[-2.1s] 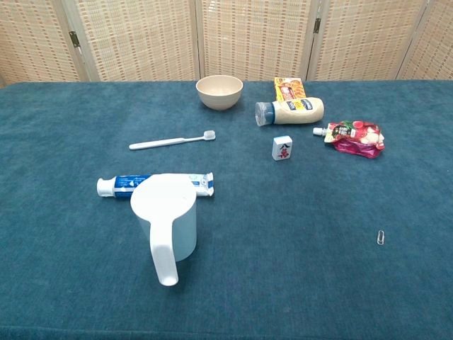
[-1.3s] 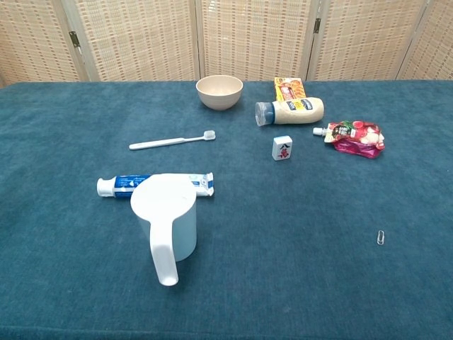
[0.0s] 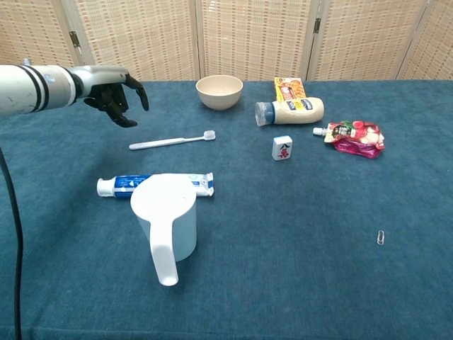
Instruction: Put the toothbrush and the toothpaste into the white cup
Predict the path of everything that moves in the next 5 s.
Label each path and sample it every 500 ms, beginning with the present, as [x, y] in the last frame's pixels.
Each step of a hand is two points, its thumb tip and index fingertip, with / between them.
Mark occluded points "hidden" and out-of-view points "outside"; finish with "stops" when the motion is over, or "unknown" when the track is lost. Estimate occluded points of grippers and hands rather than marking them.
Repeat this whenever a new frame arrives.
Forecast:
white toothbrush: [173, 141] [173, 141] [173, 141] [179, 148] [180, 149] [180, 149] [180, 149] [183, 147] [181, 130] [179, 106] [185, 96]
black five-fingered robot hand: [137, 124]/[147, 110] [156, 142]/[165, 129] [161, 150]/[170, 137] [172, 156]/[180, 145] [177, 148]/[181, 140] [178, 152]/[182, 143] [177, 155]/[180, 146] [178, 150]/[180, 143] [174, 133]/[177, 127] [168, 115]/[171, 107] [169, 115]/[175, 104]

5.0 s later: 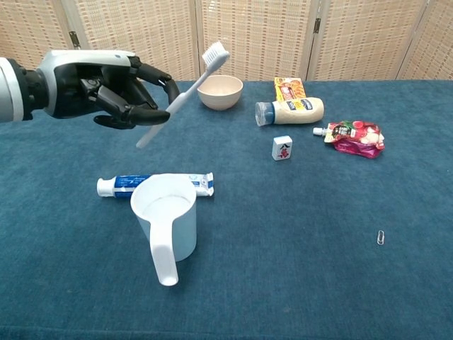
white toothbrush: [185, 96] [207, 137] [198, 162] [179, 210] stops
blue and white toothpaste tube: [156, 186] [156, 186] [156, 186] [156, 186] [156, 186] [156, 186] [157, 187] [155, 188] [151, 180] [145, 146] [154, 104]
black five-fingered robot hand: [169, 115]/[175, 104] [188, 159]/[195, 144] [184, 165]/[197, 151] [171, 142]/[194, 132] [159, 129]/[174, 120] [156, 168]/[182, 154] [161, 190]/[188, 175] [166, 193]/[187, 180] [164, 183]/[181, 170] [155, 136]/[162, 121] [140, 83]/[144, 67]

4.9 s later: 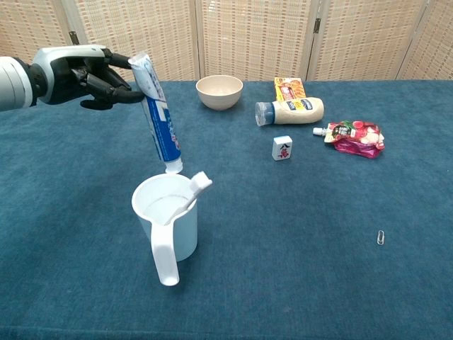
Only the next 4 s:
white toothbrush: [181, 208] [181, 208] [181, 208] [181, 209] [180, 210] [187, 192] stops
blue and white toothpaste tube: [157, 113] [141, 65] [137, 79] [156, 108] [166, 147] [171, 181] [181, 186] stops
black five-fingered robot hand: [144, 96]/[147, 79] [125, 33]/[134, 20] [115, 48]/[127, 32] [141, 91]/[154, 72] [156, 134]/[171, 111] [149, 154]/[192, 119] [93, 93]/[131, 50] [33, 105]/[56, 69] outside

